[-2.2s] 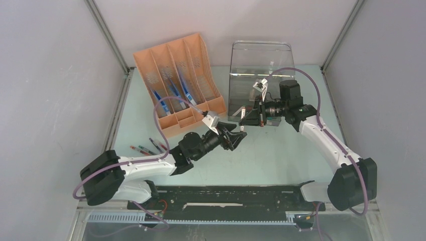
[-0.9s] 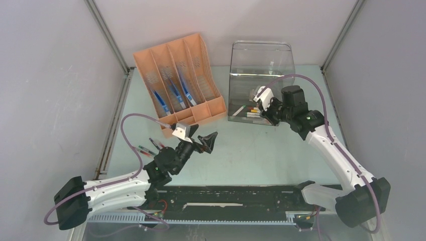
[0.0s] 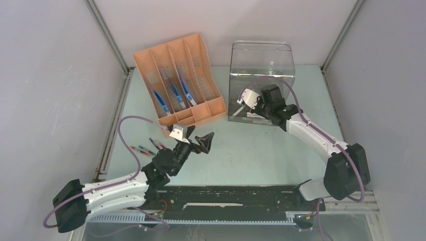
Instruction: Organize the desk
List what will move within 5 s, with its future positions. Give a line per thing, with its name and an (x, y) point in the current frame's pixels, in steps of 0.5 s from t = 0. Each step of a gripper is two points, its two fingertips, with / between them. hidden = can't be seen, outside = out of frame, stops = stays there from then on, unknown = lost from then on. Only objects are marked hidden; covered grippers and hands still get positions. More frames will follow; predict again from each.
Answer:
white marker with brown cap: (257, 116) (257, 116) (257, 116) (258, 116) (258, 116) (258, 115) hidden hidden (255, 107) stops
smoky transparent marker drawer: (255, 111) (255, 111) (255, 111) (255, 111) (255, 110) (255, 109) (256, 103) stops
robot's left gripper: (195, 125)/(213, 132) (195, 125)/(212, 131) (197, 127)/(214, 132) (200, 128)/(216, 134) (201, 128)/(218, 133) (203, 128)/(220, 133) (210, 129)/(225, 134) (218, 130)/(232, 134) (226, 130)/(239, 132) (238, 127)/(249, 125) (244, 120)/(253, 115)
robot's right gripper: (262, 108)/(263, 106) (257, 114)/(261, 107) (248, 130)/(251, 122) (247, 143)/(247, 134) (253, 145)/(252, 135) (256, 131)/(256, 131) (255, 110)/(255, 110) (255, 110)/(255, 110) (259, 110)/(259, 110) (262, 121)/(263, 121) (266, 121)/(267, 120)

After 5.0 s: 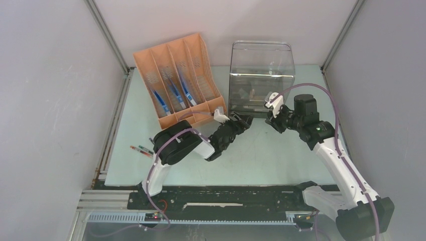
smoky transparent pen drawer: (255, 105) (255, 105) (254, 109) (254, 114) (253, 119) stops
robot's left gripper: (244, 119)/(253, 114) (244, 116)/(248, 112) (248, 114)/(250, 112) (250, 113)/(250, 113) (245, 129)/(246, 128) (238, 135)/(243, 131) (230, 138)/(237, 134) (218, 141)/(227, 138) (191, 139)/(206, 134) (169, 144)/(182, 135) (169, 149)/(176, 144)

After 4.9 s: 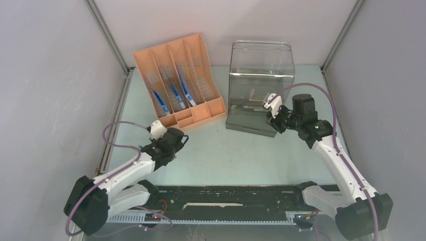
red pen: (165, 148) (165, 148) (165, 148) (166, 148) (168, 148) (168, 147) (168, 142) (173, 134) (198, 124) (222, 122) (237, 122)
robot's left gripper: (170, 146)/(178, 141) (167, 152)/(174, 147) (166, 154)/(172, 149) (167, 154)/(172, 150) (171, 150)/(171, 150) (171, 150)/(171, 150) (170, 147)/(170, 147) (173, 137)/(173, 137) (198, 129)/(198, 129) (223, 128)/(223, 128) (238, 128)/(238, 128)
robot's right gripper: (267, 121)/(267, 121) (267, 121)/(267, 121) (267, 121)/(267, 121) (267, 121)/(267, 121) (267, 121)/(267, 121) (267, 121)/(267, 121) (267, 121)/(267, 121) (265, 123)/(265, 122) (250, 134)/(250, 133) (244, 138)/(245, 129) (242, 130)/(244, 122)

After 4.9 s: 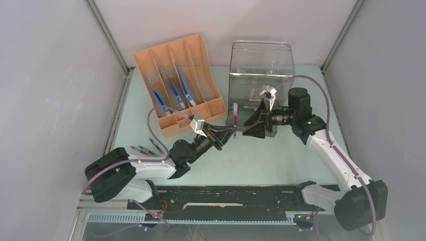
red pen: (235, 120) (243, 127) (242, 127) (250, 126) (260, 120) (256, 120) hidden hidden hidden hidden hidden
robot's left gripper: (236, 127)/(236, 127) (244, 133)/(244, 133) (241, 130)/(245, 134) (213, 134)/(226, 143) (191, 139)/(206, 143) (185, 143)/(200, 144) (182, 147)/(196, 145) (163, 151)/(175, 141) (152, 153)/(164, 141) (153, 151)/(160, 144) (155, 153)/(160, 149)
robot's right gripper: (243, 132)/(244, 124) (241, 126)/(243, 121) (240, 125)/(240, 125) (249, 127)/(249, 127) (259, 117)/(259, 117) (258, 119)/(260, 115) (251, 127)/(255, 119) (248, 131)/(251, 123) stops

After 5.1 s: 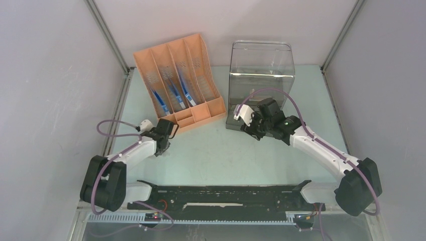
dark purple pen: (158, 146) (158, 146) (159, 146) (161, 144) (162, 144) (163, 143) (163, 143) hidden (174, 132) (199, 130) (221, 128)
robot's left gripper: (157, 151)/(160, 148) (158, 151)/(162, 147) (157, 148)/(163, 144) (160, 146)/(165, 142) (161, 146)/(165, 144) (164, 145)/(164, 144) (164, 146)/(164, 145) (162, 142)/(163, 142) (176, 137)/(176, 137) (200, 133)/(200, 133) (223, 132)/(223, 132)
robot's right gripper: (248, 133)/(252, 124) (248, 133)/(252, 124) (248, 133)/(252, 124) (248, 133)/(252, 124) (248, 133)/(252, 125) (248, 133)/(252, 125) (248, 133)/(252, 125) (247, 135)/(250, 126) (243, 138)/(245, 128) (243, 138)/(244, 128) (242, 140)/(242, 131)

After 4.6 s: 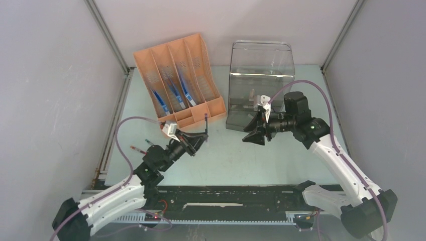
dark purple pen: (206, 129) (227, 127) (235, 129) (236, 128) (238, 128) (243, 126) hidden hidden hidden hidden hidden
robot's left gripper: (206, 134)/(206, 134) (227, 133)/(228, 133) (235, 132)/(236, 132) (237, 133)/(237, 133) (229, 130)/(238, 137) (203, 132)/(218, 138) (186, 139)/(202, 141) (183, 141)/(199, 142) (181, 141)/(197, 141) (174, 143)/(189, 140) (163, 148)/(175, 140)
robot's right gripper: (243, 139)/(243, 130) (241, 137)/(241, 129) (237, 130)/(239, 124) (233, 131)/(234, 128) (234, 128)/(234, 128) (240, 128)/(240, 128) (257, 113)/(257, 113) (263, 112)/(263, 112) (260, 118)/(263, 114) (254, 126)/(258, 119) (252, 128)/(257, 120)

